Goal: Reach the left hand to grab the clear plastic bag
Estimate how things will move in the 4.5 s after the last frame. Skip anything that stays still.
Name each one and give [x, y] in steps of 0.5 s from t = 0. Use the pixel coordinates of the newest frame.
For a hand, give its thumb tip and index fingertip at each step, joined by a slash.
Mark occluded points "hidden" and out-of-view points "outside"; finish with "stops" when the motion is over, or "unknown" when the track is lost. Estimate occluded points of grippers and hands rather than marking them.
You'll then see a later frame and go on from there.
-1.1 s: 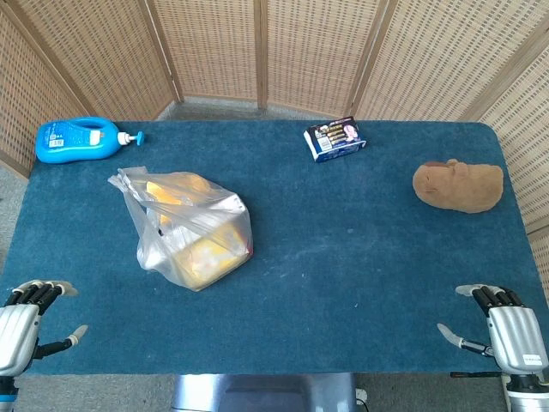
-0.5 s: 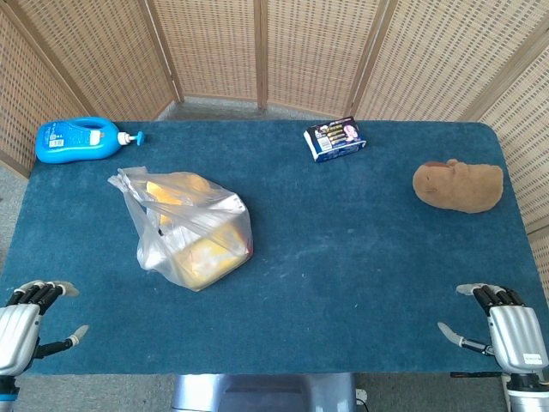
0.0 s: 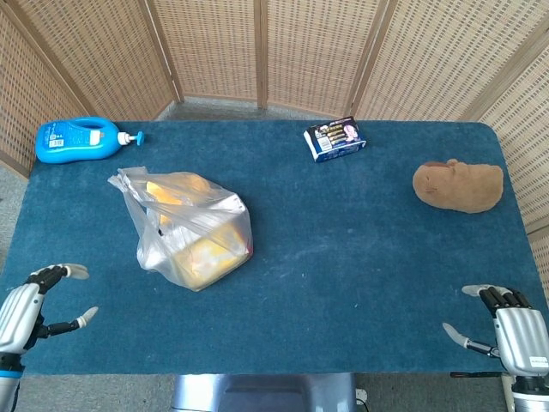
clear plastic bag with groceries: [193, 227] [193, 227] [193, 227] [193, 227] [193, 227] [194, 227] [194, 226] [196, 223] [201, 209] [220, 187]
left robot hand: [97, 308]/[88, 276] [117, 278]/[117, 246] [124, 238]/[130, 209] [138, 218]/[147, 194] [157, 199]/[167, 178] [174, 180]/[185, 170] [163, 153]/[167, 162] [169, 135]/[172, 146] [177, 100]/[179, 114] [197, 65]/[197, 82]
right robot hand: [443, 324]/[462, 290] [444, 323]/[464, 290] [445, 323]/[466, 289] [447, 323]/[468, 290] [452, 324]/[472, 292] [456, 325]/[478, 293] [454, 325]/[476, 292] [456, 325]/[478, 293] stops

